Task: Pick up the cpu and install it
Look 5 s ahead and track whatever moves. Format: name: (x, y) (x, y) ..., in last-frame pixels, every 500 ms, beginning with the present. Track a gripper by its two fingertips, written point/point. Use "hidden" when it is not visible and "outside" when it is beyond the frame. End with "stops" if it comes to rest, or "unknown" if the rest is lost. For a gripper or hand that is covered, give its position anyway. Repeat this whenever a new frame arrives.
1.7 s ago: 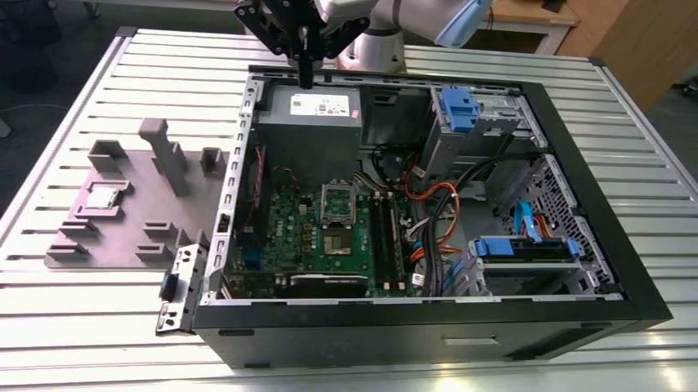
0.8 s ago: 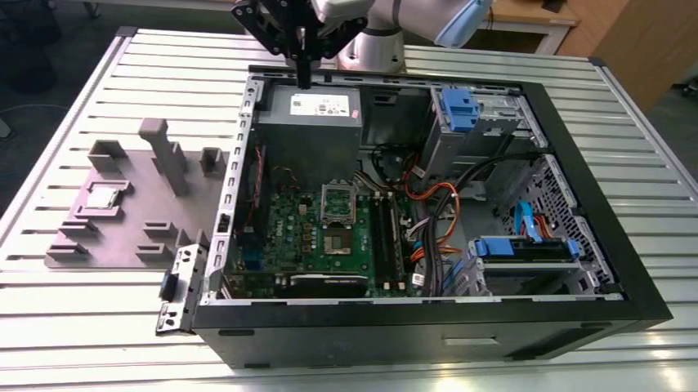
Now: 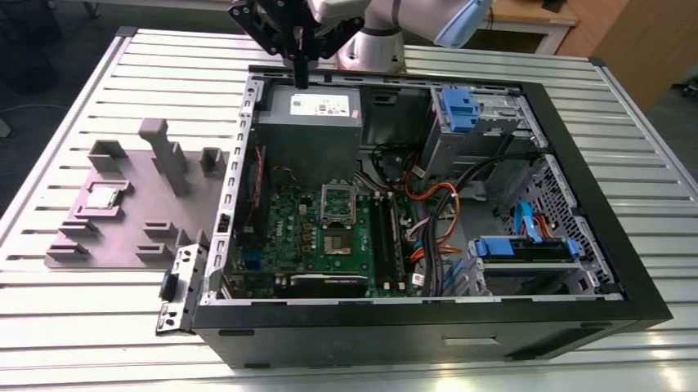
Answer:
gripper: (302, 88)/(302, 88) (301, 88)/(300, 88) (299, 88)/(299, 88) (298, 88)/(297, 88) (296, 88)/(295, 88) (295, 88)/(295, 88) (293, 88)/(292, 88) (291, 89)/(291, 89) (288, 89)/(287, 89) stops

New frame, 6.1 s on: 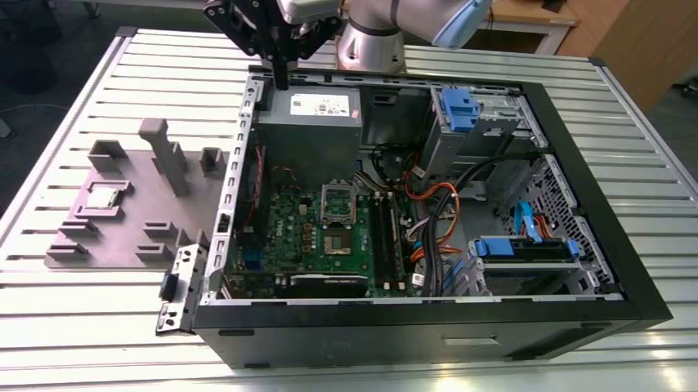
gripper: (283, 89)/(283, 89) (281, 89)/(281, 89) (278, 89)/(277, 89) (274, 89)/(274, 89) (270, 89)/(270, 89) (266, 89)/(265, 89) (261, 89)/(260, 89) (255, 89)/(255, 89) (250, 89)/(249, 89) (244, 89)/(243, 89) (238, 89)/(237, 89)

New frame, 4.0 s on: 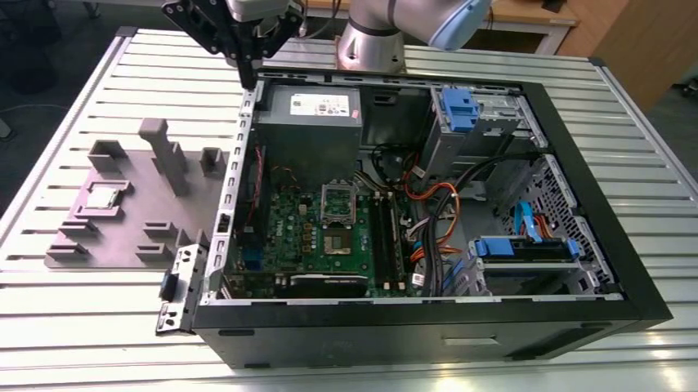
gripper: (250, 89)/(249, 89) (244, 89)/(243, 89) (238, 89)/(237, 89) (232, 89)/(231, 89) (225, 89)/(225, 89) (219, 90)/(219, 90) (213, 91)/(212, 91) (203, 91)/(203, 91) stops

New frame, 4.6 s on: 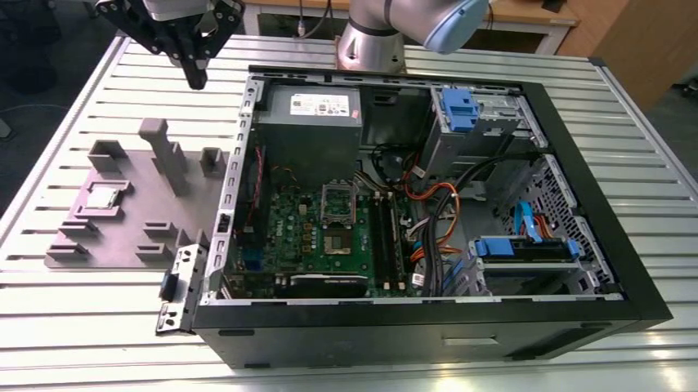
gripper: (199, 91)/(199, 91) (198, 91)/(198, 91) (195, 91)/(194, 91) (191, 91)/(190, 91) (186, 91)/(185, 91) (185, 91)/(184, 91) (184, 91)/(184, 91) (181, 91)/(181, 91) (179, 91)/(178, 91) stops

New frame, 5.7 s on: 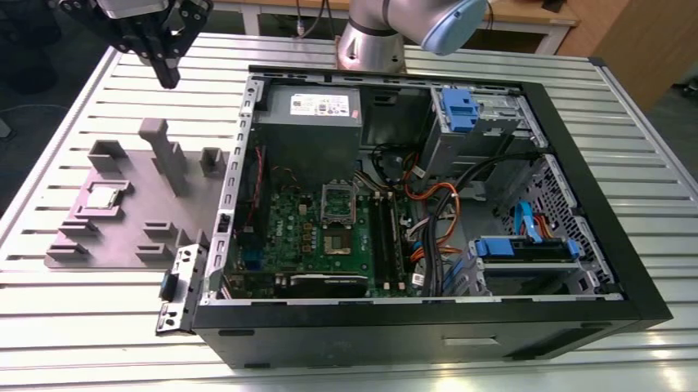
gripper: (172, 91)/(172, 91) (171, 91)/(171, 91) (170, 91)/(170, 91) (168, 91)/(167, 91) (165, 91)/(165, 91) (165, 91)/(164, 91) (163, 91)/(163, 91) (162, 91)/(161, 91) (159, 91)/(159, 91) stops

